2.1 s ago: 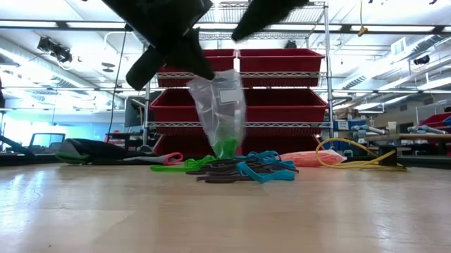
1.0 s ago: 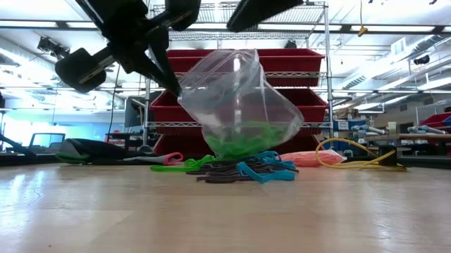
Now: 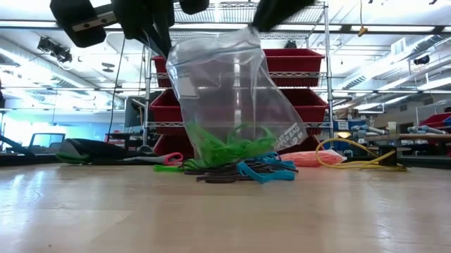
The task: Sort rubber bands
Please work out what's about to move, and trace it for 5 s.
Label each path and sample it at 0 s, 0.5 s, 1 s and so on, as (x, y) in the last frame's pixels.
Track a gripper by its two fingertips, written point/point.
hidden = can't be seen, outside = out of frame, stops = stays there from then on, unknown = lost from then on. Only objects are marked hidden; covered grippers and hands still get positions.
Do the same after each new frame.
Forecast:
clear zipper bag: (231, 101) (230, 101) (225, 105) (223, 105) (222, 105) (251, 118) (302, 115) (311, 117) (302, 120) (299, 120) (298, 119)
green rubber band: (171, 169) (171, 169) (171, 169) (171, 169) (171, 169) (171, 169) (171, 169) (171, 169) (171, 169) (171, 169) (175, 144)
robot's left gripper: (170, 58)/(170, 58) (169, 59)/(169, 59) (167, 60)/(167, 61) (169, 60)/(169, 60) (220, 13)/(208, 14) (190, 55)/(167, 57) (175, 129)/(161, 138) (164, 158)/(150, 163) (171, 154)/(162, 156) (169, 174)/(158, 176) (165, 176)/(164, 176)
robot's right gripper: (265, 30)/(255, 32) (242, 19)/(232, 22) (258, 71)/(249, 69) (260, 76)/(259, 75) (250, 70)/(250, 70) (272, 80)/(272, 80) (330, 64)/(330, 64) (321, 95)/(321, 95) (309, 101)/(309, 101) (299, 92)/(299, 92) (298, 92)/(298, 92)

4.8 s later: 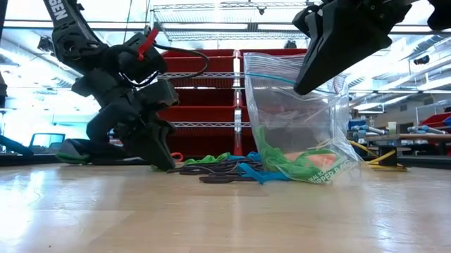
clear zipper bag: (299, 119) (298, 119) (297, 119) (295, 119) (295, 119) (295, 119) (292, 120) stops
green rubber band: (168, 168) (186, 108) (214, 4) (275, 23) (290, 157) (293, 164) (291, 164) stops
green rubber band: (197, 163) (197, 163) (197, 163) (197, 163) (197, 163) (197, 163) (197, 163) (201, 134) (205, 105) (217, 82) (241, 68)
robot's left gripper: (167, 182)/(165, 182) (182, 105)/(182, 105) outside (271, 19)/(271, 19) (271, 35)/(267, 24) (236, 45)/(233, 35) (200, 111)/(201, 108) (193, 167)/(196, 166) (199, 135)/(199, 135) (216, 51)/(216, 51) outside
robot's right gripper: (299, 92)/(299, 92) (297, 91)/(297, 91) (294, 89)/(294, 89) (292, 87)/(292, 87) (292, 87)/(292, 87) (292, 88)/(292, 88) (287, 89)/(287, 89) (282, 89)/(282, 89) (282, 89)/(282, 89) (280, 87)/(280, 87) (279, 87)/(279, 87)

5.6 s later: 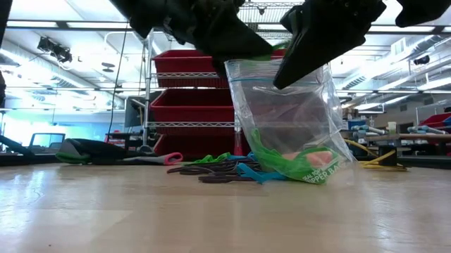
green rubber band: (270, 52) (277, 151) (278, 158) stops
green rubber band: (203, 161) (203, 161) (203, 161) (203, 161) (203, 161) (203, 161) hidden hidden hidden hidden (292, 159)
robot's left gripper: (273, 52)/(272, 49) (262, 62)/(261, 52) (210, 57)/(210, 54) (190, 136)/(190, 136) (190, 174)/(191, 176) (191, 142)/(191, 142) (218, 49)/(218, 49) (233, 12)/(233, 12) (258, 70)/(258, 69) (258, 51)/(254, 40) (235, 56)/(232, 52)

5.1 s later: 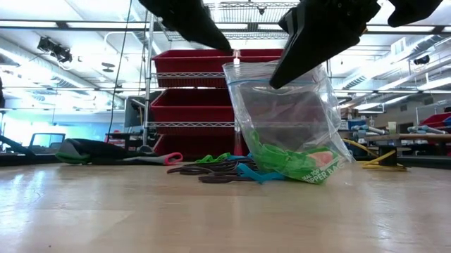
green rubber band: (207, 160) (207, 160) (207, 160) (207, 158) (205, 150) (210, 83) (228, 36) (245, 51) (250, 68) (257, 106) (263, 136)
robot's left gripper: (230, 49)/(228, 45) (201, 86)/(200, 88) (196, 141)/(196, 143) (209, 169)/(210, 171) (194, 158)/(194, 158) (197, 74)/(197, 74) (213, 18)/(213, 18) (238, 58)/(238, 58) (239, 56)/(235, 53) (217, 75)/(211, 73) (195, 84)/(190, 86)

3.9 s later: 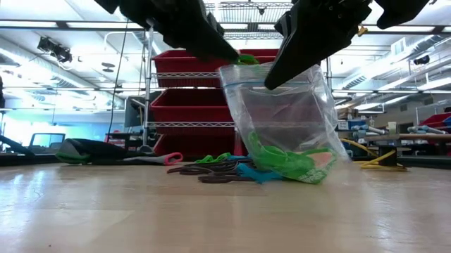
green rubber band: (248, 60) (255, 98) (263, 136) stops
green rubber band: (210, 160) (210, 160) (210, 160) (210, 160) (210, 160) (210, 160) (210, 160) (210, 160) (188, 150) (182, 129) (176, 150)
green rubber band: (218, 158) (218, 158) (218, 158) (218, 158) (218, 158) (218, 158) (218, 158) (218, 158) (198, 157) (187, 136) (184, 153)
robot's left gripper: (238, 59)/(237, 57) (226, 71)/(219, 67) (197, 79)/(193, 79) (190, 109)/(187, 113) (188, 127)/(185, 127) (186, 134)/(184, 133) (184, 170)/(182, 172) (196, 177)/(196, 178) (174, 149)/(174, 149) (170, 122)/(170, 122) (169, 130)/(167, 129)

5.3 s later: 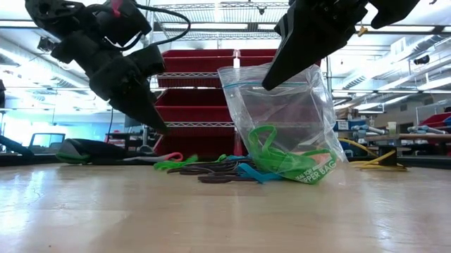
green rubber band: (170, 165) (170, 165) (171, 155) (185, 86) (203, 33) (234, 28) (246, 64) (249, 99) (273, 148) stops
green rubber band: (183, 162) (183, 162) (183, 161) (202, 159) stops
robot's left gripper: (167, 132)/(166, 131) (163, 169)/(162, 170) (173, 150)/(173, 150) (187, 77)/(187, 77) (207, 1)/(207, 1) (247, 24)/(247, 24) (256, 68)/(256, 67) (240, 68)/(237, 57) (213, 57)/(211, 53) (190, 131)/(190, 133) (196, 169)/(197, 172)
robot's right gripper: (266, 87)/(266, 87) (264, 86)/(264, 86) (264, 86)/(264, 86) (263, 86)/(263, 86) (259, 86)/(259, 86) (257, 84)/(257, 84) (257, 84)/(257, 84) (257, 84)/(257, 84) (257, 84)/(257, 84) (256, 83)/(256, 83) (252, 81)/(252, 81)

